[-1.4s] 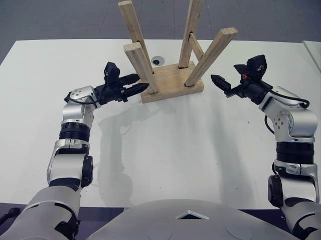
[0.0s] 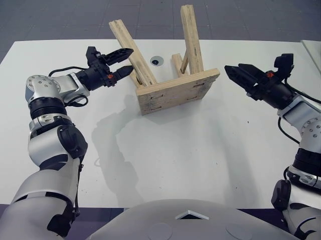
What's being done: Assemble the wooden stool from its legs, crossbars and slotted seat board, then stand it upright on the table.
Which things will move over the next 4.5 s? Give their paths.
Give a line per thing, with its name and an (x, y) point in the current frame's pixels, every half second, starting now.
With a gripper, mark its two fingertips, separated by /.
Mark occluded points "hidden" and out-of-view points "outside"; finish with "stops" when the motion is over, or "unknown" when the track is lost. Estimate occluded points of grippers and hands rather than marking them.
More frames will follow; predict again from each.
wooden stool: (169, 71) (169, 74) (170, 76) (170, 77) (171, 77) (166, 53) (164, 34) (167, 34) (170, 34) (172, 34)
left gripper: (133, 50)/(134, 68) (137, 66)/(138, 84) (141, 81)/(143, 99) (142, 93)/(145, 110) (137, 89)/(138, 98) (126, 40)/(125, 41) (117, 12)/(119, 9) (113, 31)/(127, 31) (109, 50)/(135, 53) (107, 61)/(139, 66)
right gripper: (225, 67)/(238, 64) (213, 82)/(224, 74) (201, 98)/(209, 84) (193, 109)/(198, 92) (195, 102)/(198, 93) (199, 43)/(199, 42) (202, 10)/(204, 13) (201, 34)/(214, 35) (200, 58)/(224, 58) (199, 72)/(230, 71)

